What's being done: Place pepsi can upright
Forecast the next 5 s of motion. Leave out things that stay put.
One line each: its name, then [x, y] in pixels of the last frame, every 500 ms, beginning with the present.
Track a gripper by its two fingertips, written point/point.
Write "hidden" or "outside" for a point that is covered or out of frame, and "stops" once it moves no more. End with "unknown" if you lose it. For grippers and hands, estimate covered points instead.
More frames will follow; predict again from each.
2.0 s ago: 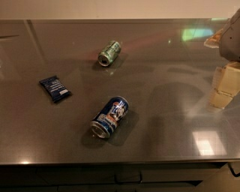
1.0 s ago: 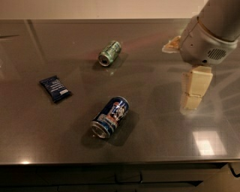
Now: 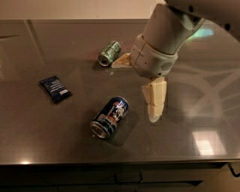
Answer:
blue pepsi can: [110, 117] [110, 117] [110, 117] [110, 117] [110, 117] [111, 112] [113, 104] [116, 87] [117, 75] [118, 75] [116, 68]
robot gripper: [112, 66]/[153, 121] [103, 77]/[149, 125] [93, 89]/[145, 129] [89, 99]/[138, 129] [98, 109]/[124, 123] [101, 106]/[123, 118] [103, 98]/[123, 111] [106, 80]/[126, 95] [107, 66]/[127, 84] [108, 66]/[129, 82] [106, 59]/[126, 75]

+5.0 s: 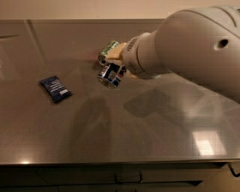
blue pepsi can: [116, 68] [116, 62] [116, 56] [116, 51] [118, 53] [122, 55] [126, 55] [131, 57] [135, 61] [139, 67] [141, 70]
robot gripper: [106, 59]/[126, 75] [106, 54]/[126, 69] [105, 49]/[125, 63] [105, 46]/[125, 58] [108, 50]/[126, 57] [112, 53]/[128, 56] [117, 55]/[132, 54] [121, 59]/[138, 53] [126, 65]/[143, 57] [130, 71]/[146, 63] [133, 74]/[149, 66]

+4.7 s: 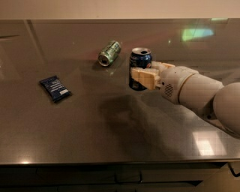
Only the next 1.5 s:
blue pepsi can: [140, 69] [142, 71] [143, 72] [144, 73]
robot gripper: [131, 73]/[148, 64] [133, 75]/[149, 67] [134, 76]/[151, 68] [135, 76]/[153, 68]

